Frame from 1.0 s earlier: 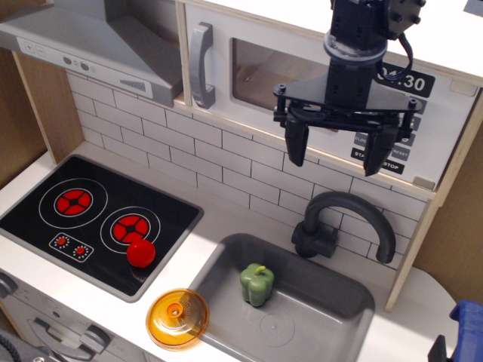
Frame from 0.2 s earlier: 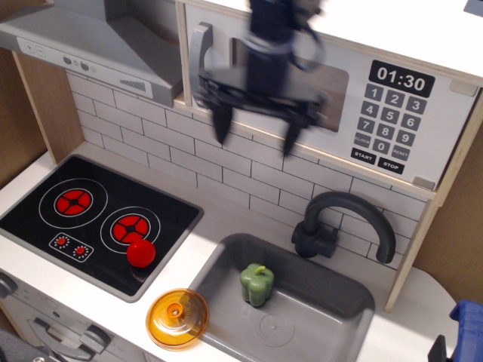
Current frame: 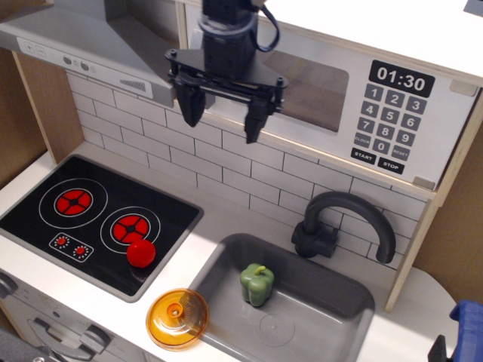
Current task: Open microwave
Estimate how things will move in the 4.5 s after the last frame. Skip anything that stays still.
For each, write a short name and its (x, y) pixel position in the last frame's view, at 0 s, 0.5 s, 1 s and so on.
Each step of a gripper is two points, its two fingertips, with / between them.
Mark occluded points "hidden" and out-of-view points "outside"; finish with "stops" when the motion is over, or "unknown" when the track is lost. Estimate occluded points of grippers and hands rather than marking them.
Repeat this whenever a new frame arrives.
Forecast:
white microwave door: (320, 97) (320, 97) (320, 97) (320, 97) (318, 99) (312, 107) (303, 118) (303, 118) (303, 118) (296, 133)
black robot gripper: (192, 127)/(251, 143) (173, 93)/(227, 110) (156, 77)/(208, 92) (169, 75)/(205, 86) (175, 80)/(199, 88) (164, 97)/(187, 106) (133, 120)/(172, 136) (66, 104)/(120, 115) (80, 71)/(138, 75) (141, 109)/(196, 119)

